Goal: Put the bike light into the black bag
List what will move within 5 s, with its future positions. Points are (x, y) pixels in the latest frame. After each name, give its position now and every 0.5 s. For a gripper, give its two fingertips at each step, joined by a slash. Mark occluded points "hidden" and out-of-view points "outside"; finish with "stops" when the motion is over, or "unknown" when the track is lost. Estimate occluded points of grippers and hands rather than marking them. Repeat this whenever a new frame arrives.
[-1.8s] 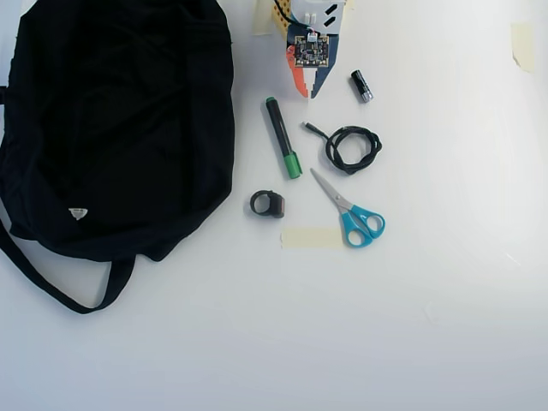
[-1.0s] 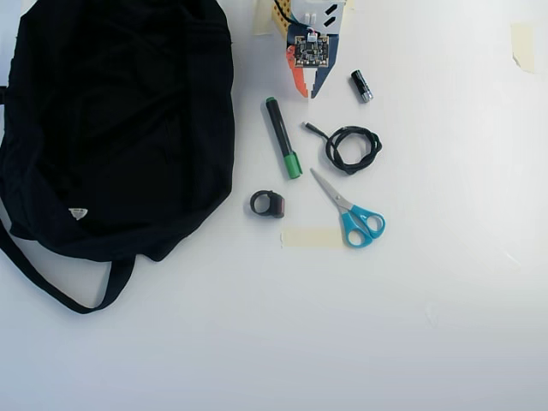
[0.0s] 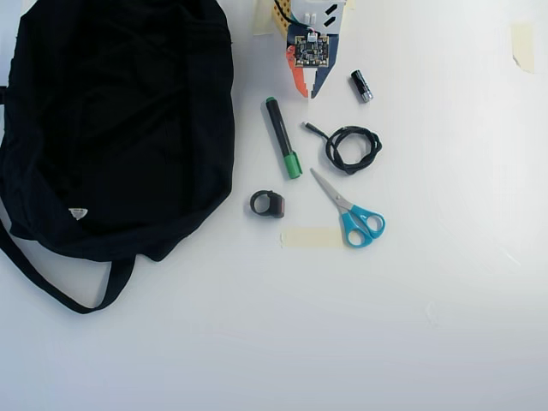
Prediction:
gripper: (303, 97)/(303, 97) (303, 99)/(303, 99) (334, 121)/(334, 121) (373, 163)/(373, 163) (321, 198)/(321, 198) (318, 203)/(318, 203) (311, 179)/(311, 179) (309, 121)/(309, 121) (309, 119)/(309, 119) (312, 119)/(312, 119) (285, 147)/(287, 148)

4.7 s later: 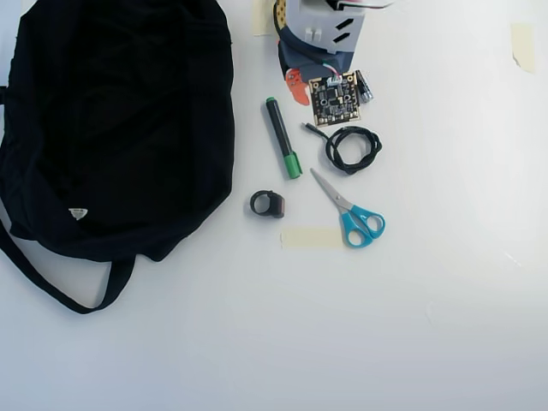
gripper: (300, 124)/(300, 124) (279, 162)/(293, 169) (271, 178)/(295, 192) (271, 197)/(282, 203) (271, 206)/(281, 211) (268, 207)/(284, 214) (264, 213)/(282, 222) (263, 222)/(281, 230) (264, 221)/(282, 230) (266, 228)/(285, 236) (269, 228)/(281, 233)

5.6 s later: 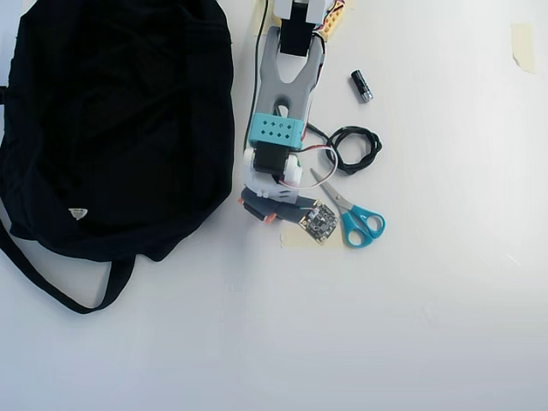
black bike light with ring strap: hidden hidden hidden hidden (282, 182) (279, 158) (240, 117) (178, 80) (111, 63) (122, 96) (122, 96)
gripper: (269, 227)/(269, 227) (271, 225)/(271, 225) (274, 213)/(274, 213) (268, 209)/(268, 209) (263, 201)/(263, 201) (259, 173)/(259, 173) (209, 130)/(209, 130) (144, 79)/(144, 79) (95, 62)/(95, 62) (198, 56)/(212, 67) (296, 93)/(297, 93)

